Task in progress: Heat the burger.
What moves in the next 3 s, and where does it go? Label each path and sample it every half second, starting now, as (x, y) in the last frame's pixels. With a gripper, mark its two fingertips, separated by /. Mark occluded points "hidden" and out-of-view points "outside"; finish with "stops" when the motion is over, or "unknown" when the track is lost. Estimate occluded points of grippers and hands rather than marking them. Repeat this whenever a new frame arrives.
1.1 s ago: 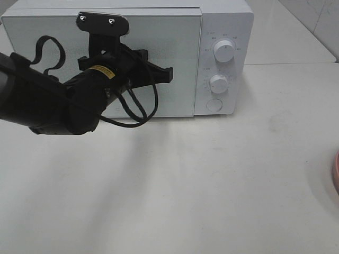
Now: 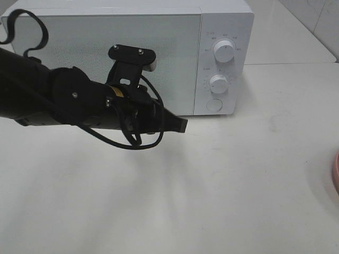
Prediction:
black robot gripper: (162, 113)/(152, 108) (133, 161)/(101, 153) (74, 145)/(21, 144) outside outside outside outside

